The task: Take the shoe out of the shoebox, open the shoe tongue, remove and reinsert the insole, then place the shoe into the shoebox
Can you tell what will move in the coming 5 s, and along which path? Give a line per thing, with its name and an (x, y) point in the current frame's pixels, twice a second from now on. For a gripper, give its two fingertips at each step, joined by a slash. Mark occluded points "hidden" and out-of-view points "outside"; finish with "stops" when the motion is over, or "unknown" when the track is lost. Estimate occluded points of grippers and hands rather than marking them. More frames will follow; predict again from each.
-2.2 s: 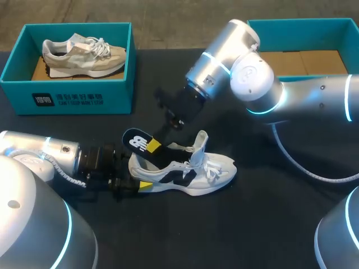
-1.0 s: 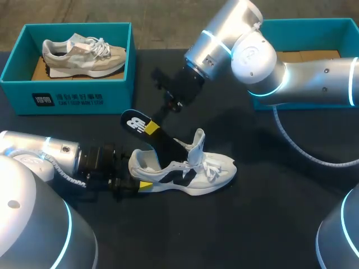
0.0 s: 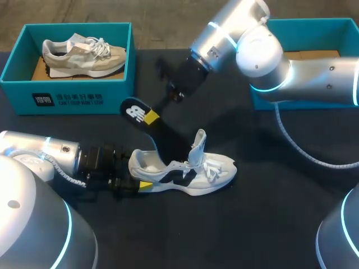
black and blue insole: (160, 134) (161, 107) (164, 88) (167, 81) (166, 76) (162, 65) (166, 60) (169, 58) (173, 59) (172, 72) (184, 77)
robot's right gripper: (146, 122)/(146, 122) (145, 93)/(145, 93) (147, 69)/(147, 69) (148, 63)/(149, 62) (145, 62)/(145, 61) (139, 42)/(140, 42) (151, 35)/(151, 35) (156, 21)/(156, 22) (161, 13)/(161, 14) (158, 26)/(158, 27) (171, 36)/(171, 37)

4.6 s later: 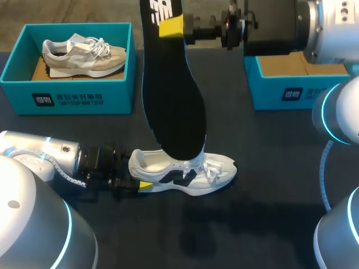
black and blue insole: (172, 75) (187, 78) (191, 78) stops
robot's left gripper: (153, 163)/(151, 184) (153, 163)/(151, 184) (153, 163)/(151, 184) (153, 163)/(151, 184) (152, 161)/(150, 185) (143, 157)/(143, 181) (135, 146)/(133, 171) (139, 136)/(134, 162) (141, 131)/(133, 156) stops
robot's right gripper: (159, 30)/(160, 31) (174, 36)/(174, 37) (178, 35)/(178, 36) stops

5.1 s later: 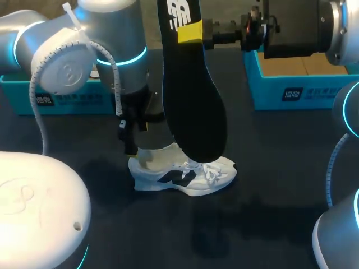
white sneaker with black logo: (183, 170) (183, 170) (183, 170) (183, 170) (183, 170) (183, 170) (183, 170) (181, 165) (180, 159) (180, 152) (181, 147)
robot's left gripper: (142, 131)/(135, 156) (142, 131)/(135, 156) (142, 131)/(135, 156) (147, 129)/(140, 154) (166, 129)/(163, 154) (175, 137)/(172, 159) (178, 147)/(177, 159) (178, 155)/(178, 156) (176, 145)/(176, 146) (183, 140)/(182, 141) (184, 138)/(182, 138)

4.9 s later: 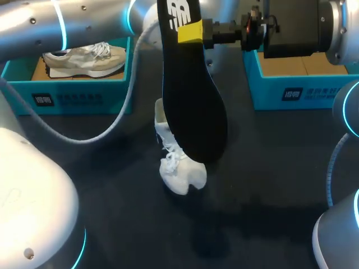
white sneaker with black logo: (179, 147) (184, 149) (184, 160) (186, 166) (186, 168) (187, 170) stops
black and blue insole: (191, 78) (191, 78) (191, 78) (191, 78) (191, 78) (191, 78) (191, 78) (191, 78) (193, 75) (201, 65) (209, 62)
robot's left gripper: (184, 138)/(182, 138) (189, 140)/(187, 140) (191, 151)/(189, 151) (192, 158)/(191, 157) (199, 161)/(192, 160) (218, 137)/(189, 135) (221, 112)/(188, 114) (210, 102)/(177, 107) (207, 100)/(176, 109) (206, 77)/(179, 95) (194, 57)/(175, 83)
robot's right gripper: (178, 36)/(178, 36) (178, 36)/(178, 36) (178, 36)/(178, 36) (178, 36)/(178, 36) (178, 36)/(178, 36) (178, 36)/(178, 36) (178, 36)/(178, 36) (178, 36)/(178, 36) (178, 36)/(178, 36) (192, 15)/(192, 16) outside

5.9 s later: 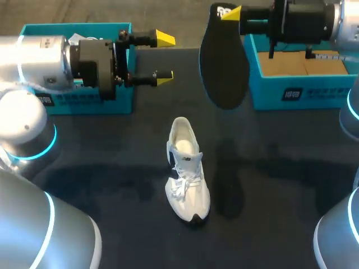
black and blue insole: (224, 58) (209, 75) (201, 72) (188, 77) (186, 82) (180, 81) (174, 80) (168, 79) (165, 81) (163, 83) (162, 82)
robot's left gripper: (174, 44)/(172, 74) (172, 46)/(177, 77) (179, 53)/(183, 84) (180, 58)/(185, 85) (185, 72)/(186, 77) (188, 73)/(188, 75) (176, 72)/(177, 74) (169, 73)/(169, 75) (166, 75)/(167, 77) stops
robot's right gripper: (222, 19)/(222, 20) (213, 38)/(213, 40) (199, 37)/(199, 39) (186, 42)/(186, 43) (183, 48)/(183, 49) (182, 45)/(182, 55) (193, 46)/(195, 79) (214, 58)/(217, 88) (222, 58)/(223, 88) (234, 71)/(235, 99) (236, 71)/(236, 99)

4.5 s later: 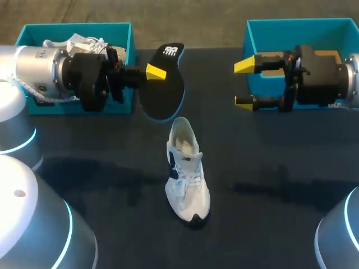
black and blue insole: (163, 83) (162, 82) (162, 78) (162, 74) (161, 76) (161, 88) (161, 88) (160, 91) (159, 100) stops
robot's left gripper: (165, 77)/(165, 79) (164, 75)/(164, 78) (163, 75)/(163, 77) (163, 73)/(163, 76) (164, 75)/(163, 77) (162, 86)/(161, 87) (161, 79)/(161, 79) (160, 78)/(159, 77) (160, 82)/(159, 81) stops
robot's right gripper: (234, 71)/(235, 99) (236, 71)/(236, 99) (236, 71)/(237, 99) (236, 71)/(237, 99) (236, 71)/(237, 99) (236, 71)/(237, 99) (236, 71)/(237, 99) (236, 71)/(236, 99) (234, 75)/(237, 101) (210, 61)/(229, 88) (183, 55)/(214, 78)

